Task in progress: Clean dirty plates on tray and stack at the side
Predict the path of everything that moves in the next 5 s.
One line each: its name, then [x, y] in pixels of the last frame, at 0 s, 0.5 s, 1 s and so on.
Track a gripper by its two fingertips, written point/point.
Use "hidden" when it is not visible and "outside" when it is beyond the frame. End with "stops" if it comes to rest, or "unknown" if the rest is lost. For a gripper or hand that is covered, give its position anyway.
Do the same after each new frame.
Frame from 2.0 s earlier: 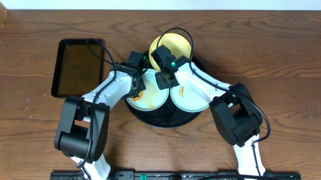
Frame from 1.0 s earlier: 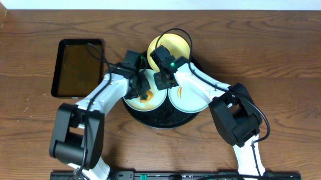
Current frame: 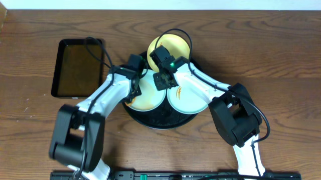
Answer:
pale green plate: [144, 90] [144, 89] [143, 88] [147, 83] [155, 77] [158, 75] [156, 72] [156, 72] [156, 72] [175, 67] [200, 61]
orange sponge: [130, 98] [113, 87] [95, 76] [86, 74] [84, 76] [84, 74] [82, 72] [83, 76] [84, 79] stops
robot's left gripper: [123, 94]/[124, 94] [110, 79]/[111, 78] [82, 68]/[83, 68] [80, 71]/[81, 70] [78, 73]/[79, 73] [80, 73]/[80, 73] [77, 69]/[78, 69] [76, 71]/[76, 70] [80, 77]/[81, 76] stops
robot's right gripper: [164, 83]/[164, 83] [164, 83]/[164, 83] [164, 79]/[164, 79] [164, 73]/[164, 73] [171, 62]/[171, 62] [166, 60]/[166, 60] [159, 58]/[159, 58] [159, 56]/[159, 56] [158, 57]/[158, 57] [161, 65]/[161, 65] [200, 52]/[200, 52]

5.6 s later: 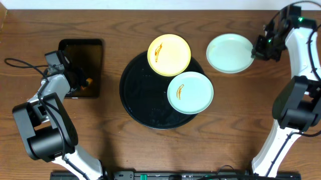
pale green plate: [230, 53] [226, 63] stops
yellow plate: [169, 55] [169, 55] [169, 55] [168, 56] [167, 58] [156, 61] [149, 72] [145, 82] stops
orange sponge: [85, 82] [85, 82] [85, 82] [85, 82] [85, 82] [86, 80] [85, 74] [83, 67] [83, 66] [84, 63] [87, 60]
robot's left gripper: [80, 78]/[81, 78] [80, 78]/[81, 78] [80, 78]/[81, 78] [80, 78]/[81, 78] [80, 78]/[81, 78] [81, 77]/[82, 77] [76, 68]/[76, 68] [80, 66]/[81, 65] [78, 62]/[79, 62] [83, 70]/[84, 69] [92, 65]/[93, 64]
robot's right gripper: [252, 58]/[252, 58] [244, 65]/[251, 69] [200, 45]/[214, 46] [185, 58]/[195, 59] [188, 61]/[189, 61] [176, 61]/[176, 61] [168, 66]/[168, 66] [166, 77]/[166, 77] stops

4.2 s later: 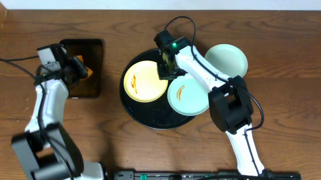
orange sponge: [84, 67] [84, 60] [89, 60] [97, 61] [117, 68] [137, 75] [144, 82] [145, 84] [132, 88] [142, 82] [144, 85]
robot's left gripper: [80, 68]/[81, 68] [83, 60]/[83, 60] [93, 67]/[94, 66] [95, 58]/[96, 57] [112, 61]/[113, 61] [135, 74]/[136, 74] [142, 78]/[143, 78] [142, 80]/[143, 80] [126, 85]/[127, 84] [139, 78]/[140, 78] [147, 82]/[147, 82]

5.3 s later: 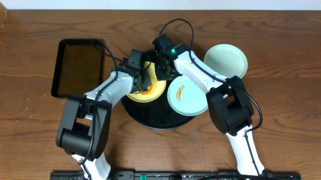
yellow plate: [144, 82] [144, 82] [144, 82] [144, 82] [146, 80] [150, 77] [154, 74] [158, 67] [162, 59] [166, 54] [173, 68]
orange sponge: [145, 87] [133, 84] [130, 83] [130, 83] [118, 79] [96, 70] [77, 63] [78, 68] [79, 73] [80, 78] [81, 79]
robot's left gripper: [139, 85]/[140, 85] [123, 78]/[124, 77] [139, 80]/[140, 80] [133, 80]/[134, 80] [117, 73]/[118, 72] [107, 62]/[108, 61] [67, 62]/[68, 61] [76, 69]/[76, 68] [74, 72]/[75, 71] stops
robot's right gripper: [165, 76]/[165, 76] [165, 76]/[165, 76] [165, 76]/[165, 76] [165, 77]/[165, 77] [165, 77]/[165, 77] [166, 77]/[166, 77] [174, 57]/[174, 57] [177, 46]/[177, 46] [166, 39]/[166, 39] [168, 39]/[168, 39] [187, 51]/[187, 51]

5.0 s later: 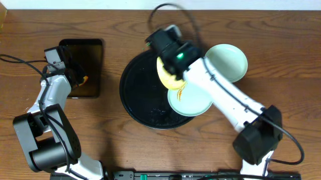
yellow plate: [174, 69] [204, 55] [243, 52] [261, 58] [270, 58] [271, 58] [271, 58] [270, 59] [272, 64] [275, 73] [239, 51]
robot's right gripper: [189, 52]/[189, 52] [235, 48]/[235, 48] [251, 52]/[253, 53] [235, 60]/[246, 63] [251, 49]/[269, 54] [254, 59]/[263, 63] [253, 60]/[261, 64] [256, 61]/[267, 64] [256, 72]/[260, 73] [253, 69]/[253, 69] [225, 47]/[225, 47]

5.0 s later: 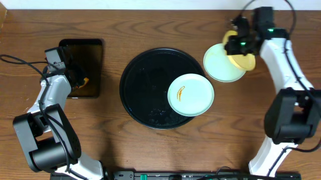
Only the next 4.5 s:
yellow plate: [239, 51] [224, 54] [223, 63] stops
pale green plate: [191, 95] [191, 95] [191, 95] [191, 95] [191, 95] [186, 94] [171, 88] [161, 81] stops
orange sponge: [81, 82] [81, 82] [81, 82] [81, 82] [81, 82] [82, 81] [84, 76] [92, 67] [104, 61] [129, 66]
robot's left gripper: [76, 76]/[76, 76] [76, 77]/[76, 76] [76, 77]/[76, 76] [76, 77]/[76, 76] [76, 77]/[76, 76] [76, 77]/[76, 76] [81, 72]/[81, 71] [84, 60]/[85, 59] [102, 60]/[102, 60] [129, 63]/[130, 63]
robot's right gripper: [225, 47]/[225, 47] [203, 57]/[205, 57] [201, 69]/[216, 69] [202, 82]/[221, 82] [210, 98]/[216, 99] [211, 99]/[211, 99] [186, 86]/[186, 86] [181, 77]/[181, 77] stops

